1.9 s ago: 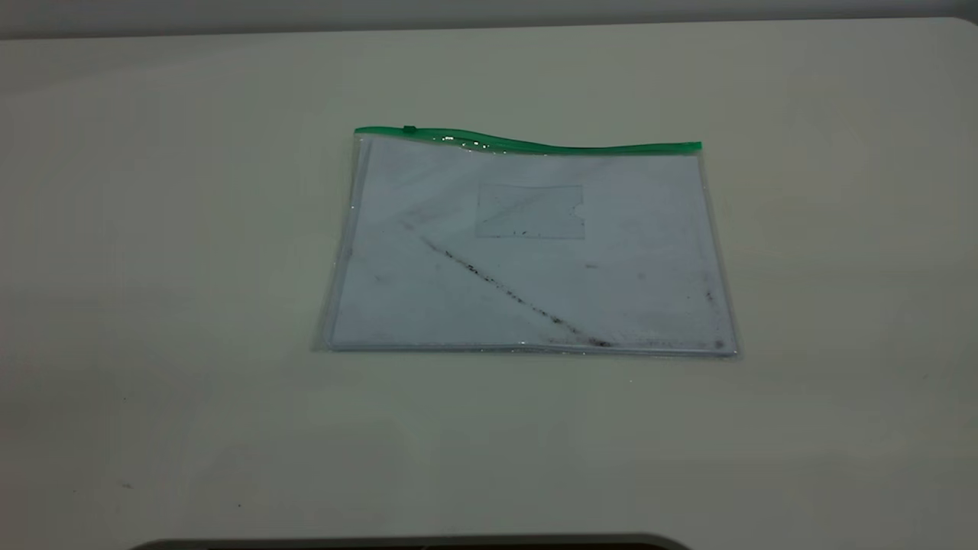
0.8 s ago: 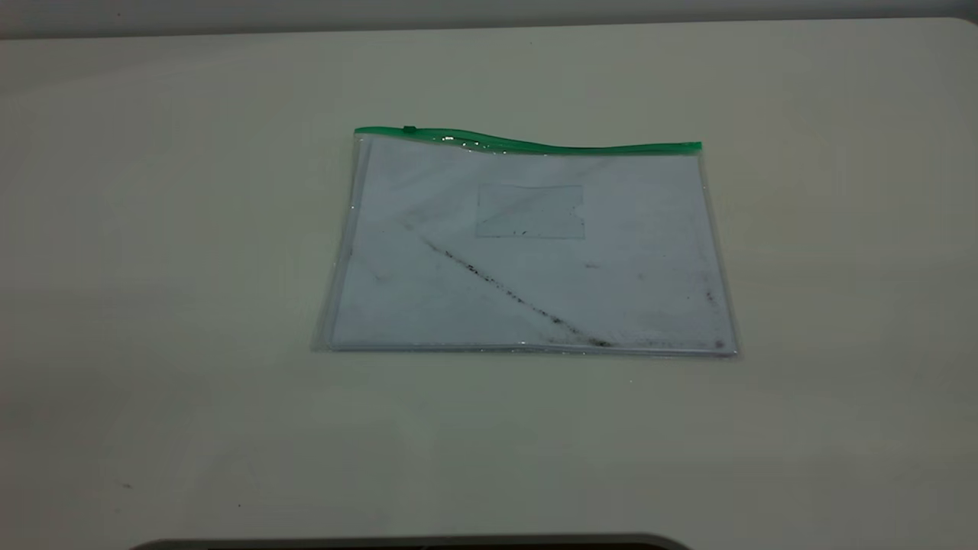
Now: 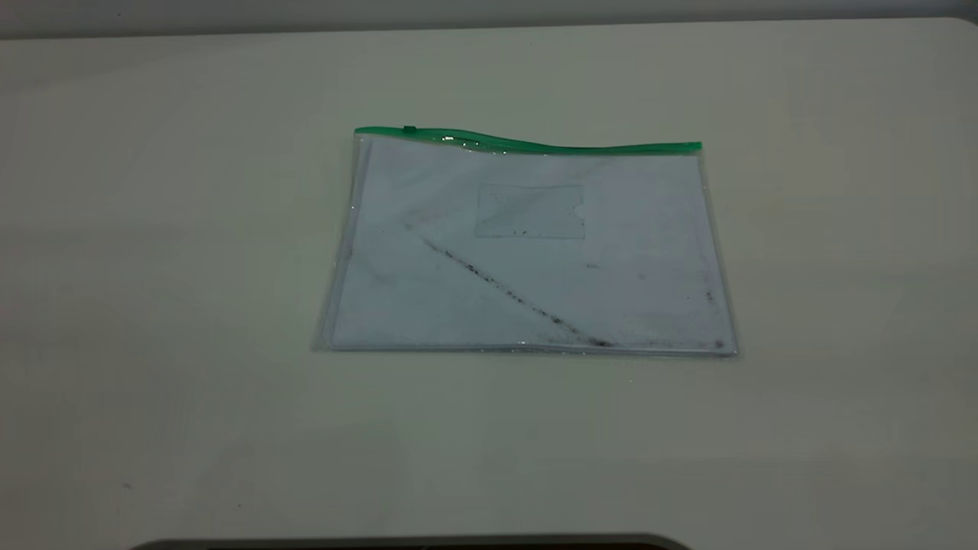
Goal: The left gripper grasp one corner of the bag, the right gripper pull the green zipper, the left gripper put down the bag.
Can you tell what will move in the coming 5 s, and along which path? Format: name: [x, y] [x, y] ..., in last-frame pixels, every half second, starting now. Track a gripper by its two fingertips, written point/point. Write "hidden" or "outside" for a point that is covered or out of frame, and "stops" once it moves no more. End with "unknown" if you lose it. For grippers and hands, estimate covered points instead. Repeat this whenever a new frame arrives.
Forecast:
clear plastic bag with green zipper: [529, 243] [529, 243] [529, 243] [529, 243] [529, 243] [529, 243] [527, 236] [523, 214] [518, 193] [529, 198] [581, 271]
robot's left gripper: outside outside outside [174, 61]/[216, 42] [296, 113]/[333, 104] [343, 144]/[379, 138] [383, 162]/[418, 156] [436, 147]/[438, 148] [464, 41]/[463, 45] [498, 57]/[496, 61] [596, 124]/[592, 129]

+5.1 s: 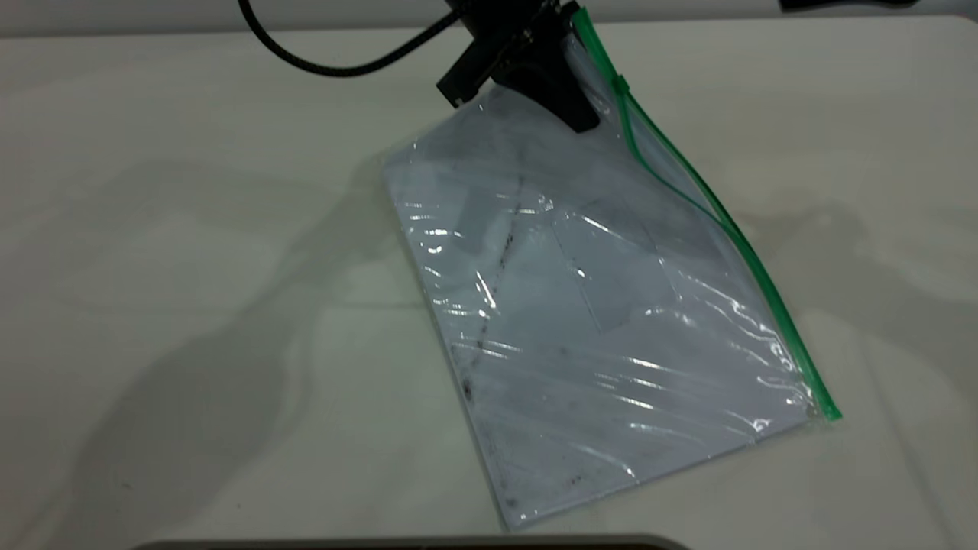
clear plastic bag with green zipper: [593, 289] [597, 290] [657, 238] [652, 240] [649, 241] [649, 240] [649, 236] [630, 208] [603, 180] [570, 140] [540, 101]
robot's left gripper: [601, 124]/[598, 129] [613, 126]/[609, 130] [661, 71]/[659, 76] [650, 77]/[648, 82] [650, 85]/[647, 90] [657, 79]/[654, 84] [651, 68]/[648, 73] [620, 41]/[618, 46] [592, 8]/[590, 13] outside outside
robot's right gripper: [778, 2]/outside [631, 49]/[663, 20] [619, 67]/[652, 37] [640, 48]/[677, 17] [631, 45]/[668, 15] [633, 43]/[650, 29] [642, 33]/[645, 30] [643, 29]/[646, 27] [648, 31]/[652, 28] [657, 34]/[661, 30] [660, 36]/[664, 32]

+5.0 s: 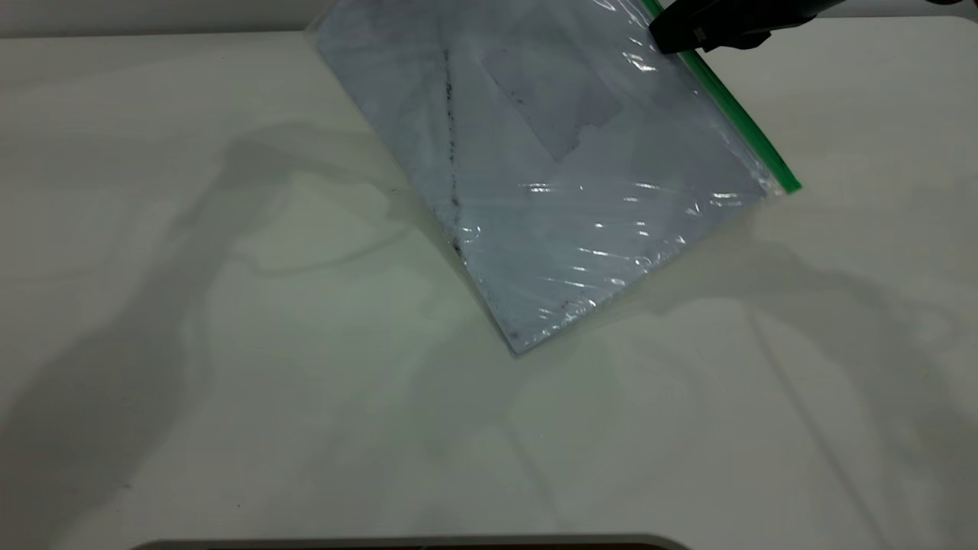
clear plastic bag with green zipper: [538, 98] [517, 71] [501, 63] [498, 55] [495, 48] [483, 82] [491, 195] [529, 268] stops
robot's left gripper: outside outside outside outside outside outside [472, 5]/[474, 10] outside outside outside outside
robot's right gripper: [660, 36]/[665, 32] [663, 46]/[667, 42] [680, 93]/[684, 89] [707, 154]/[711, 150] [709, 164]/[723, 153] [704, 130]/[755, 101] [707, 115]/[758, 91] outside outside outside outside

